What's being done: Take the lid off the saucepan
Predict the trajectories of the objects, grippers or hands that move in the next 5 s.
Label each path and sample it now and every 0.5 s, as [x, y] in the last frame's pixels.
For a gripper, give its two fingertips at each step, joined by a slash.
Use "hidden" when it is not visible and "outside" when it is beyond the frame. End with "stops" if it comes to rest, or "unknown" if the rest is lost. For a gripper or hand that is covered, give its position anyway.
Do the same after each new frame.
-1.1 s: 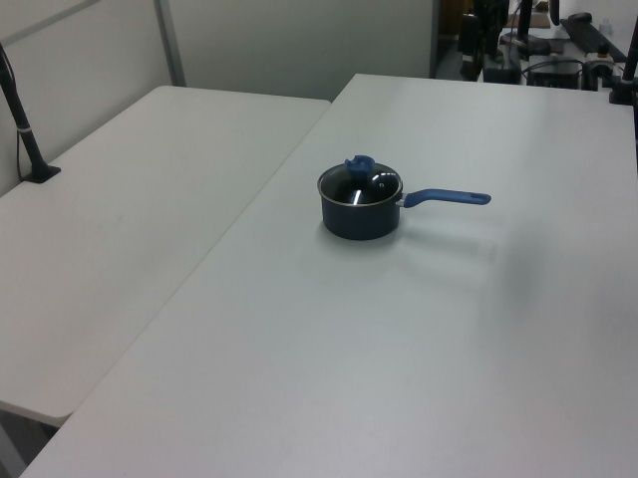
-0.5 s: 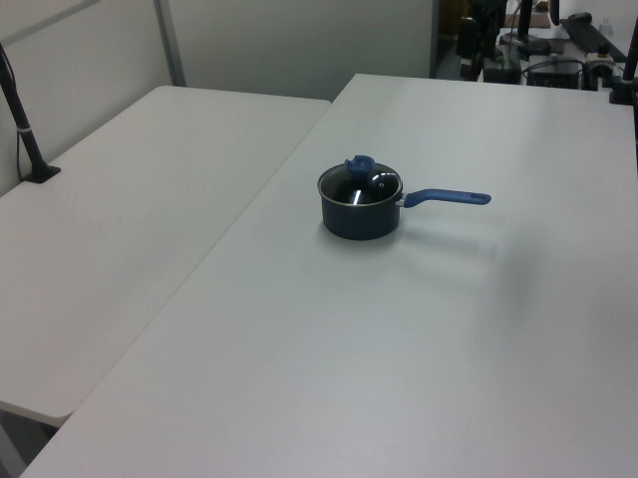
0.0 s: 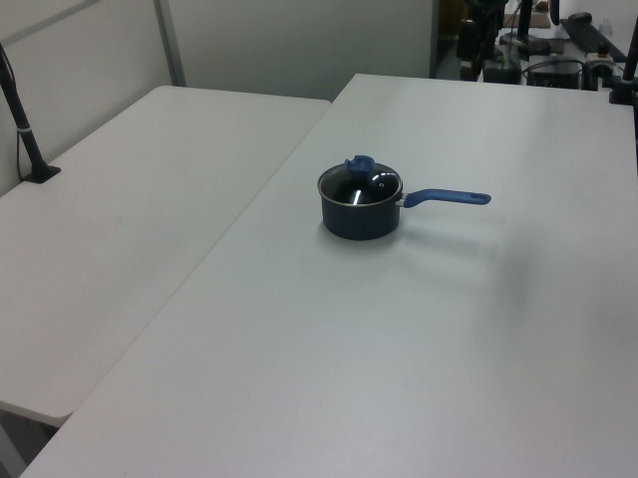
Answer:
glass lid with blue knob: [360, 182] [360, 182] [360, 182] [360, 182] [360, 182] [360, 179] [367, 164] [416, 137] [502, 129] [520, 161] [503, 180]
gripper: [485, 61]/[467, 80] [455, 76]/[439, 96] [406, 121]/[376, 134] [382, 149]/[347, 158] [375, 163]/[340, 173] [368, 170]/[344, 177] [364, 158]/[341, 164] [416, 123]/[395, 132] [515, 119]/[507, 131] [516, 156]/[511, 168] [507, 164]/[501, 177]

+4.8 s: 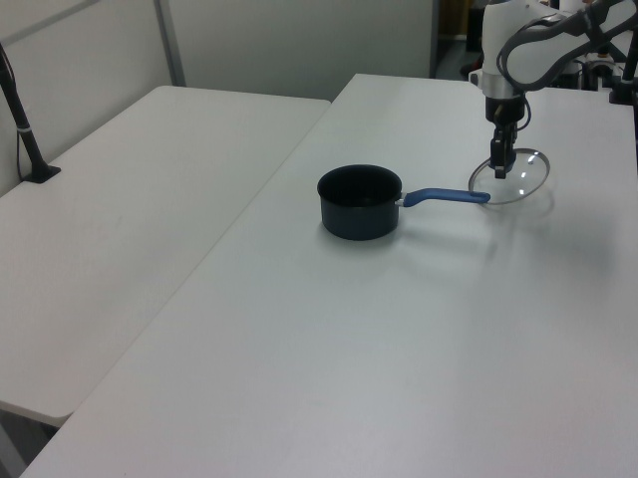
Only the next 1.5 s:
glass lid with blue knob: [509, 176] [493, 186] stops
gripper: [507, 167]/[501, 180] [506, 144]/[497, 161] [494, 96]/[478, 112] [491, 61]/[475, 78]

